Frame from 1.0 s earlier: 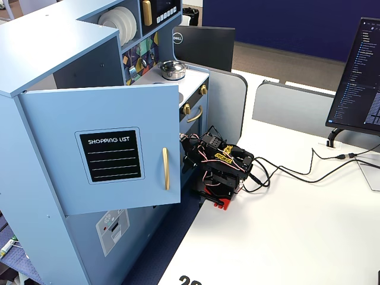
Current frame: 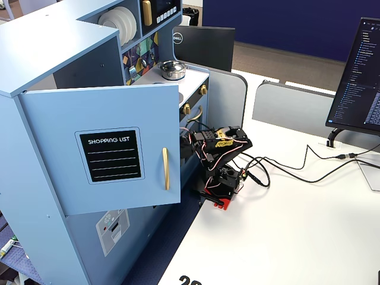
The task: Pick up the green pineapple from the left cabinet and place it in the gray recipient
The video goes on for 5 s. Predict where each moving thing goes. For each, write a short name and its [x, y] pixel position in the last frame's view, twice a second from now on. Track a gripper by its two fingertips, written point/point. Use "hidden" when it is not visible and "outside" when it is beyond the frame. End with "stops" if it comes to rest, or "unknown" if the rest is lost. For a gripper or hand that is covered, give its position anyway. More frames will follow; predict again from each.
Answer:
black robot gripper: [164, 168]/[164, 165] [151, 162]/[150, 156] [142, 164]/[146, 152] [134, 162]/[140, 150] [129, 159]/[136, 148] [129, 158]/[134, 151] [150, 164]/[153, 157] [156, 121]/[160, 114] [144, 84]/[153, 77] [140, 100]/[148, 91] [167, 123]/[173, 113]

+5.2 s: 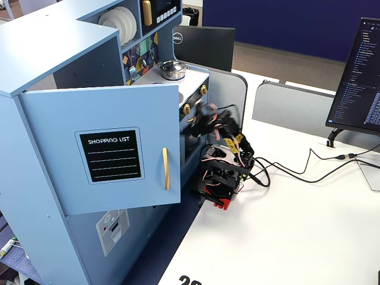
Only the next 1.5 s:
black robot gripper: [181, 133]/[186, 123] [176, 174]/[176, 172] [179, 173]/[180, 172] [182, 173]/[183, 172]

